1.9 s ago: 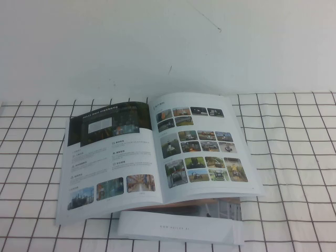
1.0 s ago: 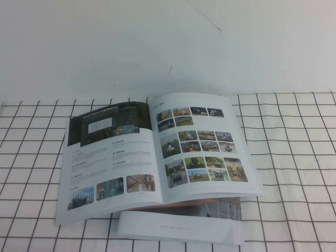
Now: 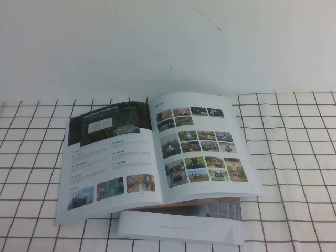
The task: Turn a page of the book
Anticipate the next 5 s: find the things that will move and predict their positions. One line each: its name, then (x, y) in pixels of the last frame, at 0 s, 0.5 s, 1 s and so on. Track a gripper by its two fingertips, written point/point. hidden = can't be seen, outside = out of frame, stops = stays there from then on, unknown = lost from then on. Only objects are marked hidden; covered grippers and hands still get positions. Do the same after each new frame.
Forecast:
robot's left gripper: outside outside outside outside outside outside outside (28, 141)/(28, 141) (74, 152)/(74, 152) (90, 173)/(90, 173) (97, 195)/(97, 195)
robot's right gripper: outside outside outside outside outside outside outside outside (323, 133)/(323, 133) (283, 147)/(286, 146) (260, 162)/(272, 162)

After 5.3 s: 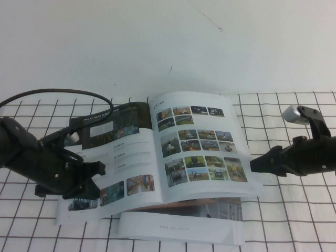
book page with photo grid and blank back: (202, 145) (200, 143) (195, 138) (193, 127) (186, 121) (165, 130) (140, 143) (115, 156) (110, 159) stops
robot's left gripper: (97, 195)/(97, 195) (97, 195)/(97, 195) (97, 195)/(97, 195) (97, 195)/(97, 195) (97, 195)/(97, 195) (97, 186)/(97, 186) (73, 90)/(73, 90) (68, 78)/(68, 78) (97, 152)/(97, 152) (102, 175)/(102, 175) (66, 77)/(66, 77)
robot's right gripper: (252, 166)/(264, 166) (243, 169)/(253, 170) (226, 172)/(237, 172) (223, 153)/(232, 152) (200, 135)/(204, 134) (138, 147)/(144, 140) (120, 167)/(129, 157) (110, 204)/(116, 194) (144, 128)/(148, 120) (180, 101)/(180, 91) (221, 65)/(221, 64)

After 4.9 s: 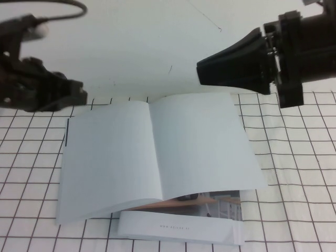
robot's left gripper: (83, 98)/(83, 98) outside outside outside outside outside outside stops
robot's right gripper: (202, 74)/(202, 73) outside outside outside outside outside outside outside outside outside outside

